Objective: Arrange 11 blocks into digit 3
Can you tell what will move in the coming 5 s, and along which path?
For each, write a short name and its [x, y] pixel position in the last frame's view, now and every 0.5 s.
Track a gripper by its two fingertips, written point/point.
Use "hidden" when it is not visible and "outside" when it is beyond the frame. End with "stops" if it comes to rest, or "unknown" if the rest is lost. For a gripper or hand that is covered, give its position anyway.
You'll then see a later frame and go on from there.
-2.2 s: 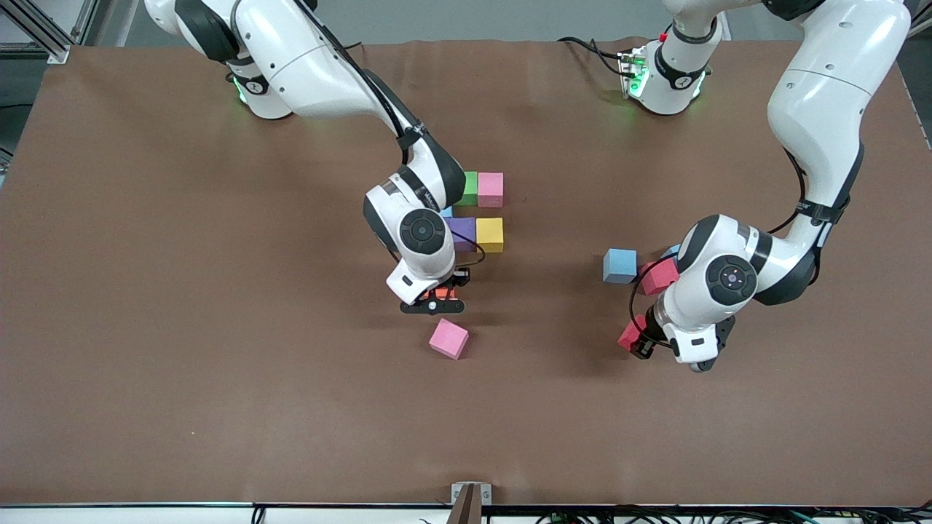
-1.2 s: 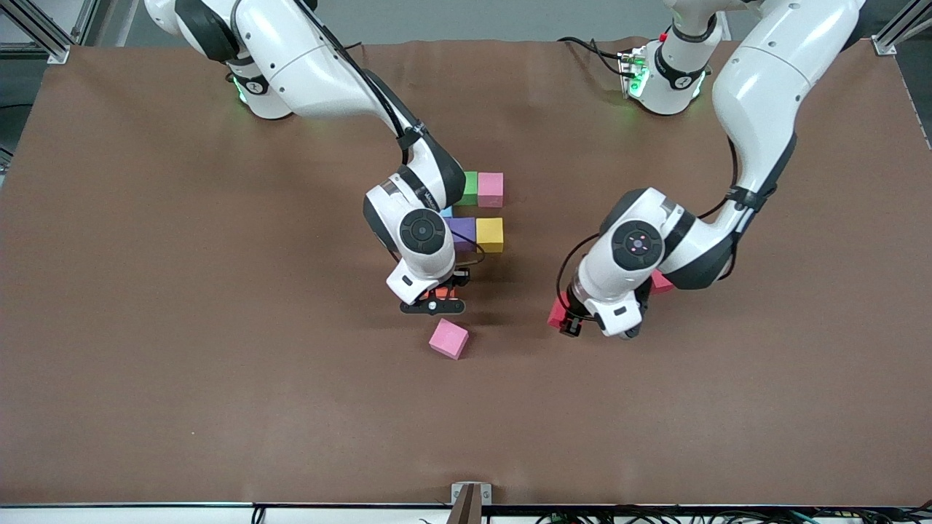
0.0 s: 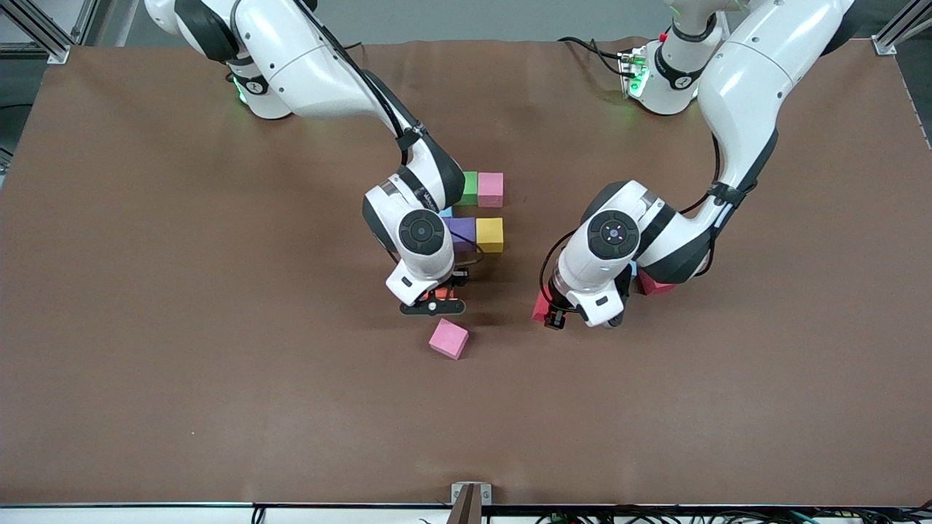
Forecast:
red block: [548, 307] [542, 306] [542, 306] [542, 306] [539, 306] [539, 306] [539, 306] [539, 306] [530, 302] [502, 289] [486, 288]
robot's left gripper: [549, 319]/[555, 295] [544, 318]/[550, 294] [543, 319]/[549, 295] [543, 319]/[549, 295] [542, 318]/[548, 294] [541, 318]/[547, 294] [541, 318]/[547, 294] [541, 319]/[547, 295] [532, 313]/[536, 289] [506, 300]/[505, 276] [488, 297]/[484, 274]
robot's right gripper: [426, 287]/[449, 286] [427, 287]/[449, 286] [423, 287]/[451, 286] [417, 287]/[456, 286] [386, 287]/[429, 289] [256, 298]/[303, 304] [123, 273]/[175, 276] [83, 237]/[135, 239] [55, 234]/[111, 236] [44, 227]/[102, 229] [41, 224]/[99, 226]

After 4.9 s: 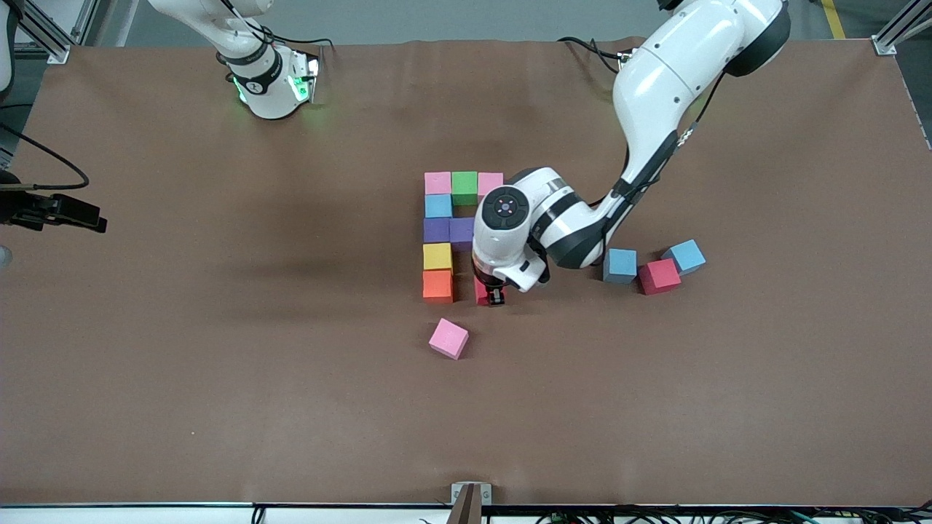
red block: [488, 288] [478, 287] [471, 288] stops
robot's left gripper: [491, 299]/[488, 276] [481, 296]/[478, 274] [474, 298]/[471, 275] [468, 298]/[466, 275] [467, 301]/[464, 275] [468, 310]/[463, 274] [469, 307]/[469, 270] [457, 336]/[468, 300] [452, 353]/[461, 319] stops
robot's right gripper: [43, 224]/[102, 226] [43, 214]/[101, 216] [30, 183]/[90, 185] [19, 158]/[81, 160] [27, 156]/[88, 157] [27, 156]/[89, 156] [20, 153]/[82, 153] [16, 149]/[79, 149] stops

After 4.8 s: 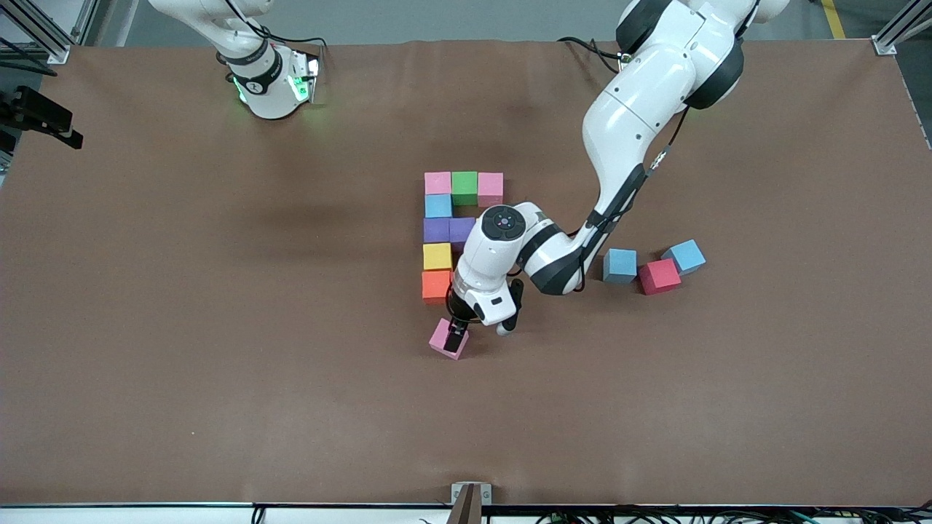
pink block: [449, 339] [449, 339] [449, 339] [447, 339] [458, 351] [504, 344] [511, 310] [492, 294] stops
robot's left gripper: [448, 349]/[458, 316] [449, 354]/[458, 321] [450, 359]/[460, 327] [450, 356]/[458, 334] [464, 367]/[468, 346] [518, 366]/[519, 343] [524, 322]/[523, 301] [502, 307]/[501, 287] stops

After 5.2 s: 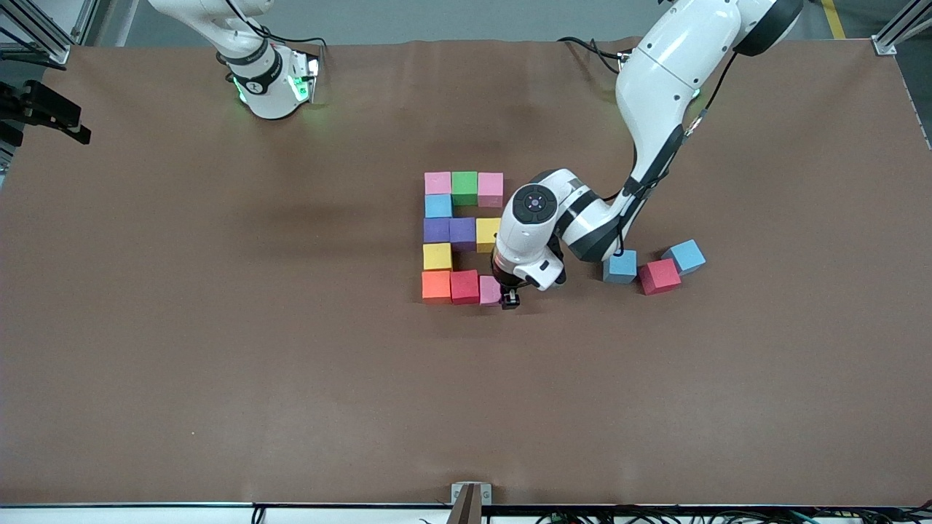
robot's left gripper: [503, 302]/[500, 283] [503, 302]/[500, 282] [505, 307]/[499, 277] [504, 306]/[498, 270] [512, 305]/[517, 268] [554, 311]/[579, 279] [624, 288]/[671, 276] [738, 248]/[794, 242] [816, 213]/[882, 212] [838, 194]/[907, 196] [845, 194]/[913, 195]

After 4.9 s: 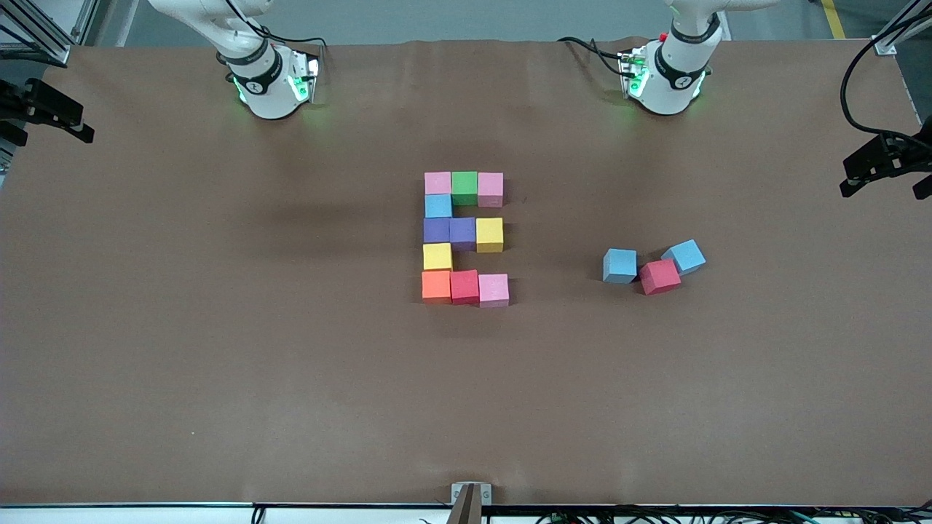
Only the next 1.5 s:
robot's left gripper: [844, 194]/[912, 195] [843, 194]/[911, 196] [817, 203]/[882, 207] [828, 204]/[896, 205]

